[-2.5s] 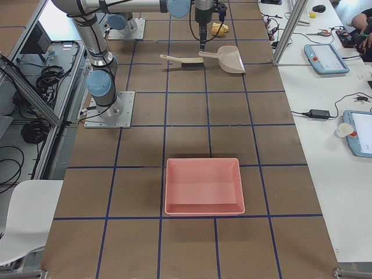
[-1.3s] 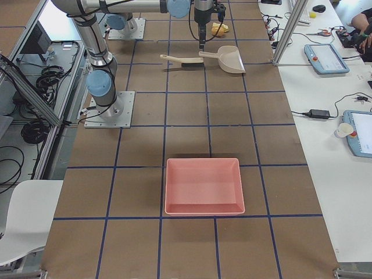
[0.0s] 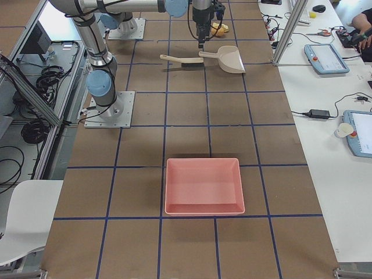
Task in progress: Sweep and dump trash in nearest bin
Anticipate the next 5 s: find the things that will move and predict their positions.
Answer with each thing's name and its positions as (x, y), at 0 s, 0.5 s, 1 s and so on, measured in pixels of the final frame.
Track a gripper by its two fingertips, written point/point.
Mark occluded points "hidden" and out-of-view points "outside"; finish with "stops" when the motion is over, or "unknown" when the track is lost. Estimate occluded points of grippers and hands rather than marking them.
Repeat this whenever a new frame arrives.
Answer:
beige dustpan: (227, 59) (227, 59) (227, 59) (227, 59) (227, 58) (231, 53) (235, 48) (236, 39) (234, 26) (229, 15) (224, 8)
robot's left gripper: (208, 34)/(207, 41) (207, 42)/(207, 50) (206, 49)/(206, 57) (205, 52)/(205, 60) (205, 54)/(205, 60) (206, 55)/(206, 58) (210, 48)/(210, 51) (215, 32)/(214, 34) (212, 17)/(210, 20) (207, 2)/(205, 4) outside
robot's right gripper: (199, 36)/(201, 48) (199, 37)/(201, 48) (199, 37)/(201, 48) (199, 37)/(201, 48) (199, 37)/(201, 48) (199, 37)/(201, 48) (198, 37)/(199, 49) (196, 39)/(197, 50) (194, 38)/(194, 49) (185, 38)/(186, 48) (177, 46)/(178, 56)

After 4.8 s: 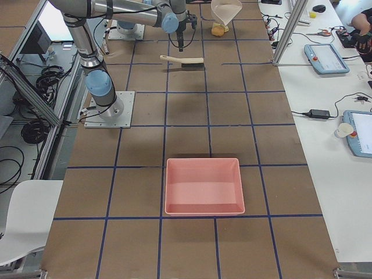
beige hand brush: (184, 60) (184, 60) (184, 60) (184, 60) (186, 58) (190, 54) (194, 49) (199, 44) (204, 38) (204, 35) (202, 34)
beige dustpan: (226, 9) (222, 7) (219, 5) (219, 4) (219, 5) (217, 7) (215, 9) (214, 11) stops
robot's right gripper: (180, 42)/(181, 52) (174, 51)/(175, 60) (171, 55)/(172, 64) (170, 56)/(172, 64) (171, 60)/(171, 62) (174, 57)/(174, 60) (180, 48)/(181, 51) (185, 42)/(184, 45) (193, 33)/(191, 35) (190, 29)/(188, 31) (190, 29)/(189, 30)

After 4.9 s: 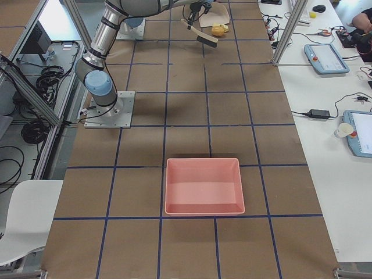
beige hand brush: (202, 34) (204, 33) (207, 32) (209, 29) (211, 25) (212, 20) (213, 17) (214, 18) (216, 21) (217, 25) (216, 34)
orange lump of trash: (217, 31) (218, 30) (218, 30) (217, 27) (216, 23) (215, 18) (214, 15) hidden hidden (218, 16) (217, 15)
yellow sponge piece: (224, 28) (224, 28) (224, 28) (224, 26) (222, 21) (220, 16) (219, 13) hidden hidden hidden (223, 11)
robot's right gripper: (189, 29)/(188, 30) (192, 28)/(191, 29) (194, 27)/(194, 29) (199, 28)/(199, 30) (201, 25)/(201, 27) (201, 21)/(202, 24) (203, 18)/(204, 20) (204, 19)/(206, 22) (203, 23)/(204, 25) (205, 26)/(207, 28) (205, 31)/(206, 34)

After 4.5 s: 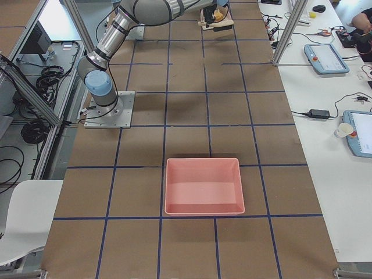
beige hand brush: (217, 25) (216, 34) (205, 41) (193, 47) (185, 52) (183, 57) stops
robot's left gripper: (209, 1)/(205, 1) outside outside outside outside outside outside outside outside outside outside
robot's right gripper: (205, 26)/(207, 28) (204, 32)/(205, 34) (186, 39)/(187, 41) (174, 47)/(174, 49) (171, 50)/(171, 53) (169, 56)/(169, 59) (170, 58)/(170, 61) (171, 57)/(171, 60) (169, 56)/(170, 58) stops

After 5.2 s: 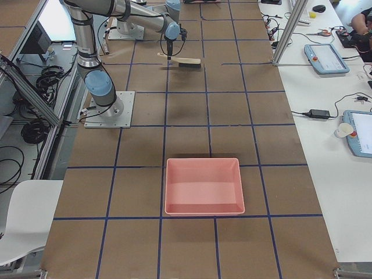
beige dustpan: hidden hidden hidden hidden hidden (234, 9) (236, 16) (238, 30) (240, 43) (238, 51) (237, 57)
robot's left gripper: outside outside outside outside outside outside (216, 3)/(213, 5) (217, 16)/(215, 18) (219, 32)/(217, 35) (216, 43)/(215, 46) (215, 49)/(215, 52)
robot's right gripper: (169, 52)/(169, 60) (173, 49)/(173, 58) (185, 39)/(186, 48) (197, 34)/(200, 45) (202, 37)/(205, 49) (201, 41)/(204, 53) stops

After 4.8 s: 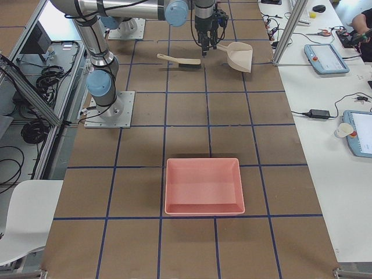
beige dustpan: (237, 56) (236, 59) (233, 62) (230, 63) stops
robot's left gripper: (215, 47)/(215, 50) (214, 52)/(214, 55) (211, 55)/(211, 58) (209, 55)/(208, 58) (209, 54)/(208, 58) (215, 36)/(214, 44) (210, 16)/(210, 23) outside/(199, 5) outside stops

